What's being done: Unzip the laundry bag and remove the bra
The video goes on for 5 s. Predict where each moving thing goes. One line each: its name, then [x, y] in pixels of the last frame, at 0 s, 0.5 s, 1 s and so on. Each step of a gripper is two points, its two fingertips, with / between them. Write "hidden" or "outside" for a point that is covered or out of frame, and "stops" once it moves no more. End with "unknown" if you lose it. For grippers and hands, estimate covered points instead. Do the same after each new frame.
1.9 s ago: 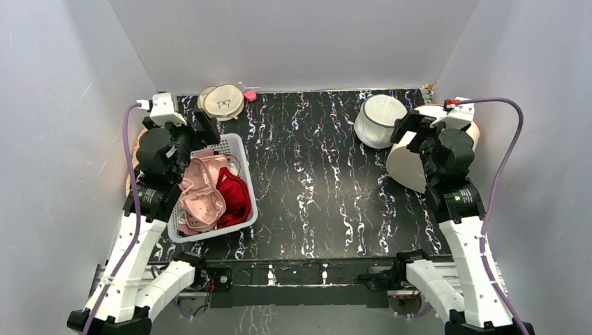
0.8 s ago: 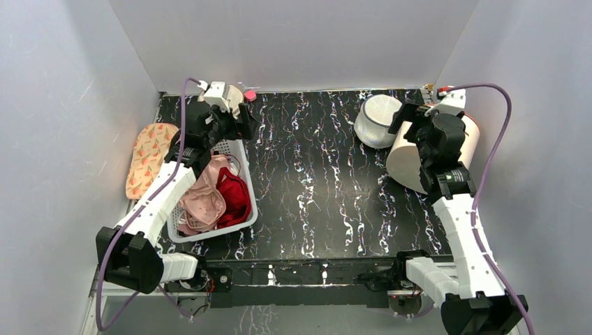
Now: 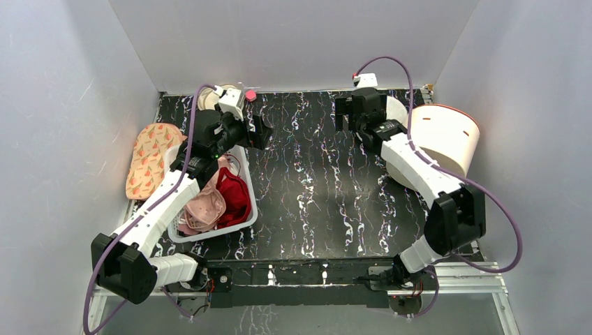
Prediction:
white round mesh laundry bag: [380, 121] [381, 119] [381, 119] [370, 130] [359, 140] [339, 150] [320, 158] [320, 160] [323, 166] [321, 178] [309, 188]
robot's left gripper: [249, 121]/[273, 129] [250, 122]/[273, 130] [251, 125]/[275, 132] [253, 126]/[276, 133] [256, 128]/[278, 135] [256, 128]/[278, 135] [263, 137]/[284, 142] [265, 137]/[286, 143] [263, 136]/[284, 141] [268, 136]/[287, 142] [292, 153]/[307, 159]
robot's right gripper: [342, 119]/[369, 117] [349, 115]/[374, 113] [358, 124]/[378, 117] [358, 130]/[366, 128] [333, 151]/[335, 150] [315, 187]/[323, 183] [325, 190]/[345, 187] [298, 161]/[324, 158] [302, 159]/[313, 157] [321, 183]/[326, 180] [317, 190]/[319, 188]

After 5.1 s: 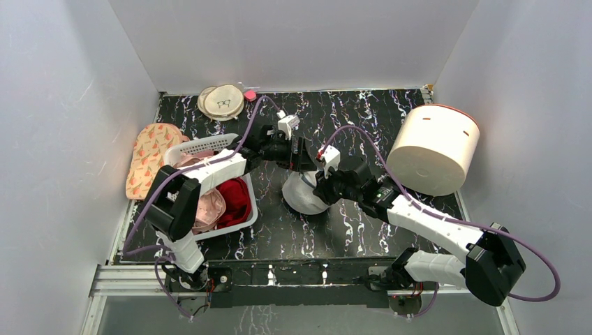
white round mesh laundry bag: [306, 191] [307, 177] [300, 166] [299, 164] [299, 164] [298, 160] stops
robot's left gripper: [302, 164]/[316, 168] [303, 158]/[305, 159] [296, 151]/[296, 151] stops
robot's right gripper: [313, 191]/[315, 190] [317, 188]/[322, 184] [305, 182]/[324, 177] [287, 185]/[297, 185] [284, 180]/[291, 182] [289, 175]/[297, 177] [291, 172]/[299, 173] [292, 167]/[298, 167] [299, 164]/[300, 164] [305, 166]/[305, 166] [320, 169]/[320, 169]

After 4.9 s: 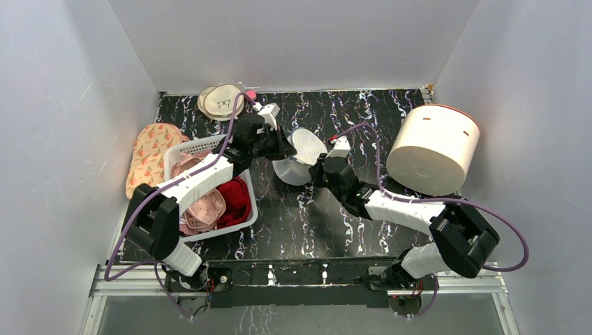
white round mesh laundry bag: [300, 157] [302, 159] [301, 160] [298, 160] [296, 163] [297, 164] [298, 170] [304, 171] stops
robot's left gripper: [296, 151]/[296, 151] [290, 154]/[299, 155] [279, 144]/[300, 153] [297, 167]/[305, 185] [296, 168]/[302, 180] [299, 172]/[302, 177] [302, 175]/[302, 176] [303, 175]/[303, 176] [302, 171]/[307, 181] stops
robot's right gripper: [311, 168]/[311, 168] [321, 172]/[321, 172] [316, 174]/[316, 174] [309, 175]/[309, 175] [306, 180]/[306, 180] [305, 181]/[305, 181] [310, 178]/[310, 178] [326, 168]/[326, 168] [322, 173]/[322, 173] [309, 183]/[309, 183] [309, 183]/[309, 183]

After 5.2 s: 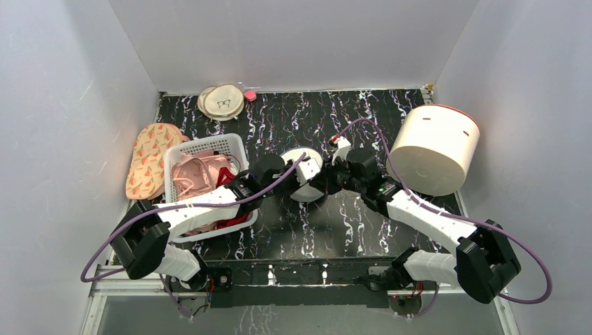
white round mesh laundry bag: [303, 175] [304, 175] [310, 180] [310, 180] [309, 182] [308, 184] [308, 185] [308, 186] [306, 188] stops
robot's left gripper: [305, 177]/[306, 179] [306, 178]/[306, 178] [306, 176]/[308, 179] [308, 174]/[314, 189] [309, 178]/[311, 184] [309, 179]/[309, 180] [309, 178]/[309, 179] [306, 173]/[311, 184] [307, 173]/[315, 190] [310, 179]/[312, 186] [309, 179]/[310, 181]
robot's right gripper: [310, 183]/[310, 183] [320, 179]/[320, 179] [330, 173]/[330, 173] [321, 181]/[321, 181] [313, 185]/[313, 185] [318, 181]/[318, 181] [329, 177]/[329, 177] [330, 177]/[330, 177] [321, 180]/[321, 180] [313, 185]/[313, 185] [315, 182]/[315, 182]

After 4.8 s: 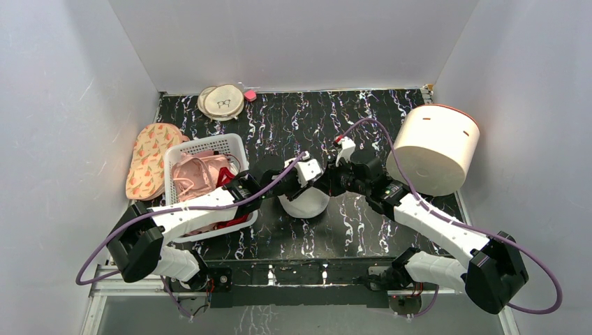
robot's left gripper: [310, 179]/[312, 184] [310, 179]/[310, 181] [309, 177]/[309, 177] [308, 173]/[313, 187] [308, 178]/[310, 183] [309, 177]/[309, 178] [309, 175]/[309, 175] [307, 171]/[313, 184] [308, 175]/[311, 181] [308, 176]/[308, 176] [307, 172]/[307, 172]
robot's right gripper: [314, 184]/[314, 184] [317, 180]/[317, 180] [329, 176]/[329, 176] [320, 178]/[320, 178] [311, 182]/[311, 182] [320, 178]/[320, 178] [331, 172]/[331, 172] [320, 177]/[320, 177] [314, 181]/[314, 181] [318, 177]/[318, 177] [333, 172]/[333, 172]

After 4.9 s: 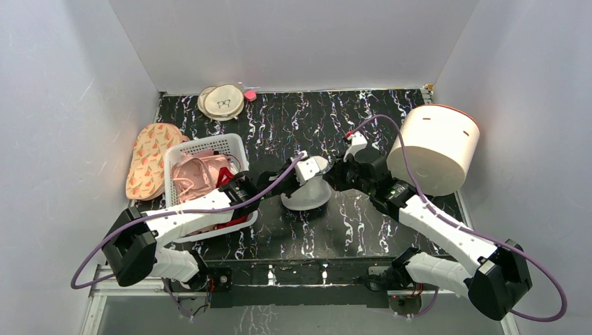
white round mesh laundry bag: [307, 183] [311, 184] [311, 187] [312, 190] [313, 194] [319, 192] [322, 192] [322, 193] [321, 192] [319, 192] [315, 192]
robot's left gripper: [307, 175]/[307, 175] [307, 172]/[307, 172] [303, 165]/[311, 179] [278, 143]/[300, 164] [219, 131]/[248, 133] stops
robot's right gripper: [324, 176]/[324, 176] [335, 171]/[335, 171] [335, 171]/[338, 171] [338, 171]/[352, 168] [295, 183]/[314, 172] [280, 192]/[291, 184] [289, 194]/[300, 185] [285, 186]/[302, 175] [295, 194]/[305, 186] [298, 190]/[301, 188] [297, 183]/[297, 183]

